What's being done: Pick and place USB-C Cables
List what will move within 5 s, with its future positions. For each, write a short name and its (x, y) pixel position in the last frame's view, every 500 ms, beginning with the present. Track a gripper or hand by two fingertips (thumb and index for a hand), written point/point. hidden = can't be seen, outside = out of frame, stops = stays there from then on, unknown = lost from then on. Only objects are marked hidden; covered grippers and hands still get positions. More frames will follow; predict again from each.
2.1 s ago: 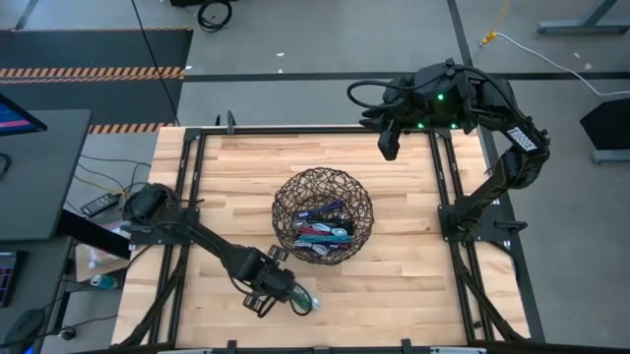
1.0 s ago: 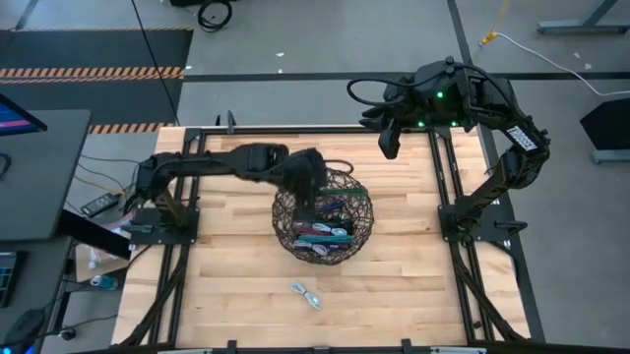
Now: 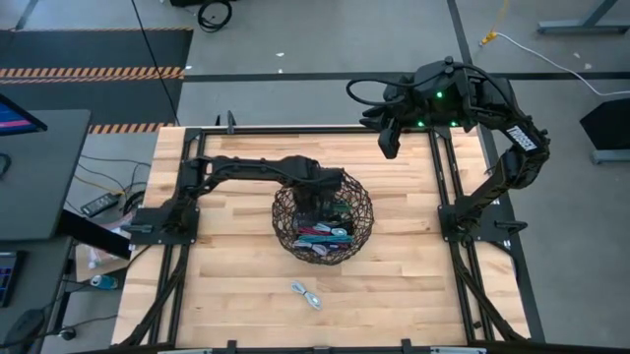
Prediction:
robot's left gripper: (307, 206)/(307, 206) (309, 205)/(309, 205) (305, 199)/(307, 211) (291, 182)/(295, 194) (265, 173)/(271, 187) (260, 175)/(266, 190) stops
robot's right gripper: (360, 122)/(363, 115) (360, 122)/(363, 115) (360, 122)/(363, 115) (368, 135)/(370, 127) (350, 199)/(351, 192) (328, 261)/(330, 255) (309, 292)/(313, 287) (311, 314)/(316, 307) (317, 319)/(322, 311) (307, 314)/(313, 306) (308, 305)/(313, 297)

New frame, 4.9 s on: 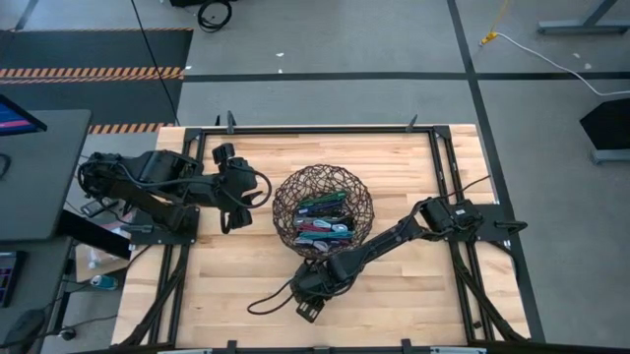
robot's right gripper: (311, 304)/(317, 296) (305, 305)/(311, 297) (306, 312)/(312, 304) (308, 311)/(309, 310) (294, 306)/(295, 305) (292, 238)/(292, 238) (313, 213)/(314, 213) (326, 209)/(327, 209) (321, 205)/(322, 205) (322, 217)/(323, 217) (316, 219)/(320, 216)

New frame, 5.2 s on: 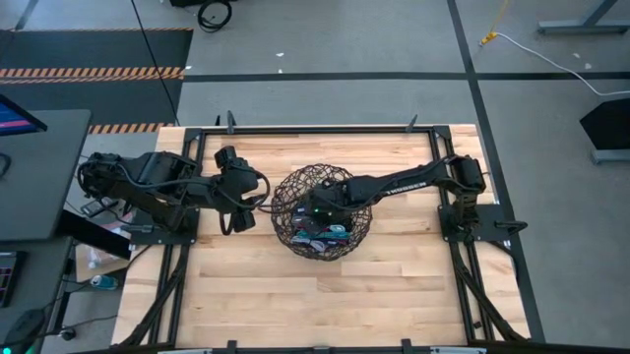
green bundled USB-C cable: hidden (322, 199) (322, 199) (322, 199) (322, 199) (321, 203) (320, 207) (320, 213) (319, 220) stops
white bundled USB-C cable: hidden (320, 209) (320, 209) (320, 209) (320, 209) (319, 214) (318, 219) (318, 225) (317, 231) stops
black wire basket: (321, 211) (321, 211) (321, 211) (321, 211) (321, 211) (321, 216) (320, 221) (319, 228) (318, 235) stops
robot's right gripper: (314, 222)/(319, 218) (315, 200)/(319, 196) (333, 144)/(334, 143) (340, 128)/(340, 127) (331, 152)/(331, 152) (327, 160)/(327, 160) (325, 168)/(325, 168) (324, 178)/(324, 178) (324, 186)/(324, 186) (327, 175)/(327, 175) (331, 162)/(331, 162)

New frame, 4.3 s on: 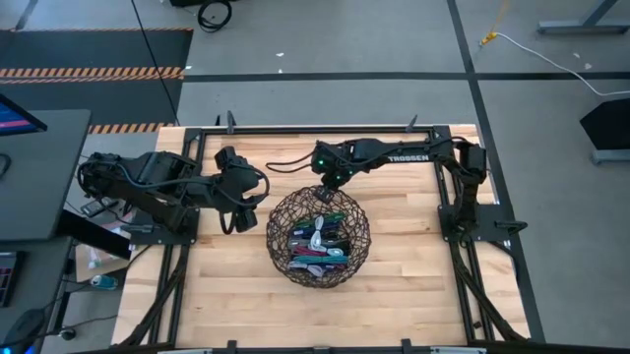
robot's left gripper: (263, 179)/(268, 194) (263, 179)/(268, 194) (253, 175)/(258, 190) (231, 178)/(236, 191) (218, 194)/(222, 203) (218, 210)/(220, 217) (231, 211)/(231, 219) (235, 204)/(233, 213) (244, 176)/(245, 184) (254, 181)/(254, 188) (261, 195)/(260, 201)
robot's right gripper: (324, 184)/(324, 184) (330, 161)/(330, 161) (345, 155)/(345, 155) (391, 143)/(391, 143) (411, 135)/(411, 134) (428, 136)/(428, 135) (468, 182)/(466, 181) (510, 186)/(508, 185) (501, 167)/(499, 165) (451, 191)/(450, 190) (417, 210)/(416, 209)

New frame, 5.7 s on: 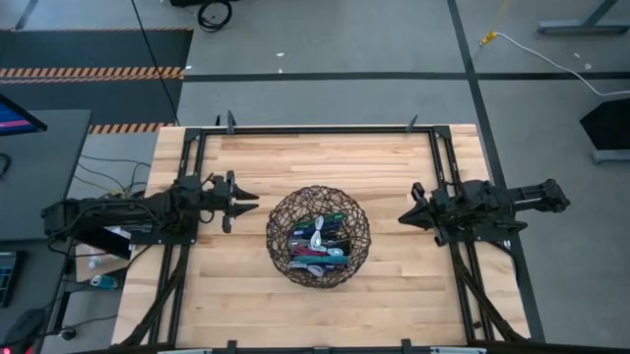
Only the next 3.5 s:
human hand: outside outside outside outside outside (7, 325)/(31, 325) (2, 343)/(19, 326) (2, 342)/(20, 325)

